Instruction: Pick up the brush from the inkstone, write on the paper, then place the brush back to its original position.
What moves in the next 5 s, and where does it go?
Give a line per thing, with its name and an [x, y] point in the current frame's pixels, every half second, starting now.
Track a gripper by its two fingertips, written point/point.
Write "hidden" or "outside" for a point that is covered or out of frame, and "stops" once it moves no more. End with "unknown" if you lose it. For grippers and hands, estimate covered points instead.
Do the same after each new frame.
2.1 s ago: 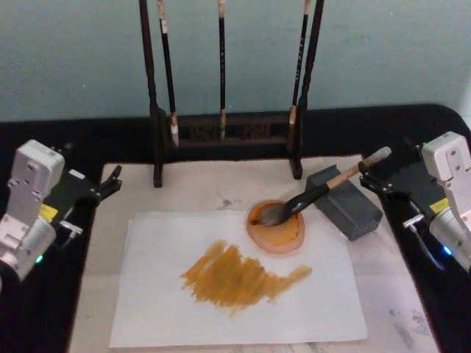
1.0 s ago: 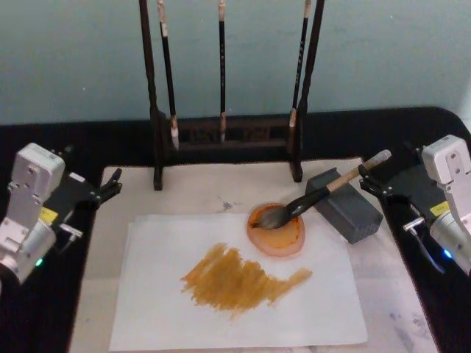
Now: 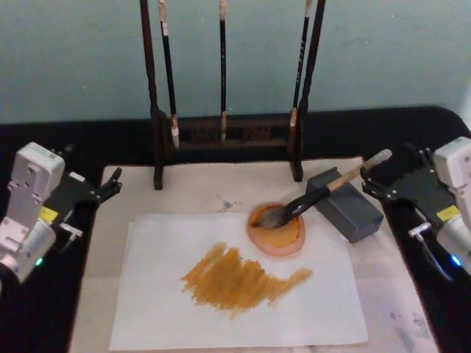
large calligraphy brush: [316, 193] [316, 193] [316, 193] [316, 193] [316, 193] [316, 193] [316, 193] [316, 192] [316, 192] [312, 184] [279, 173]
robot's right gripper: [362, 166]/[406, 142] [384, 167]/[430, 152] [398, 164]/[426, 176] [386, 145]/[403, 168] [364, 141]/[378, 165] [361, 139]/[374, 165] [362, 142]/[372, 162] [366, 149]/[370, 156] [367, 151]/[369, 155] [366, 139]/[367, 144] [320, 100]/[324, 103]

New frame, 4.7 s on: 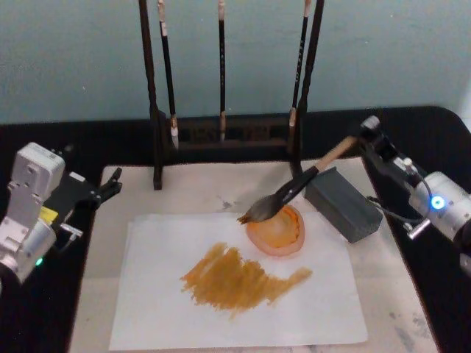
large calligraphy brush: [307, 176] [260, 171] [258, 177] [256, 184] [247, 192] [229, 205] [239, 209] [252, 201] [238, 202] [230, 215] [237, 211]
robot's right gripper: [354, 124]/[357, 128] [284, 98]/[289, 99] [233, 118]/[239, 115] [240, 129]/[246, 124] [238, 129]/[245, 125] [218, 141]/[225, 136] [232, 146]/[238, 142] [246, 137]/[253, 133] [232, 129]/[238, 125] [216, 155]/[222, 150] [235, 151]/[241, 147]

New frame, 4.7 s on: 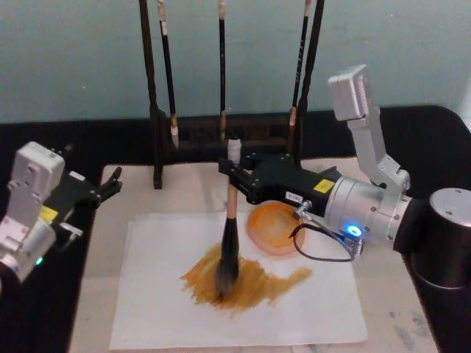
large calligraphy brush: [231, 221] [240, 204] [249, 187] [268, 165] [305, 151] [327, 160] [335, 183] [327, 193] [321, 193] [316, 188] [317, 186]
robot's right gripper: [222, 157]/[228, 153] [245, 145]/[251, 141] [244, 141]/[250, 138] [293, 99]/[299, 99] [351, 90]/[355, 93] [380, 110]/[382, 114] [384, 135]/[386, 140] [377, 146]/[379, 151] [369, 147]/[371, 152] [363, 144]/[365, 149] [363, 143]/[365, 147]

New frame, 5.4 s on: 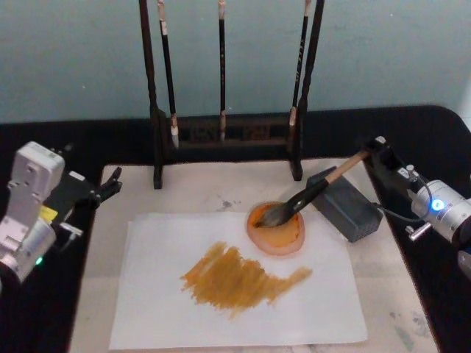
robot's right gripper: [360, 139]/[365, 149] [357, 132]/[368, 156] [357, 130]/[369, 158] [368, 138]/[390, 161] [346, 153]/[391, 150] [323, 176]/[368, 162] [290, 184]/[330, 165] [283, 193]/[322, 172] stops

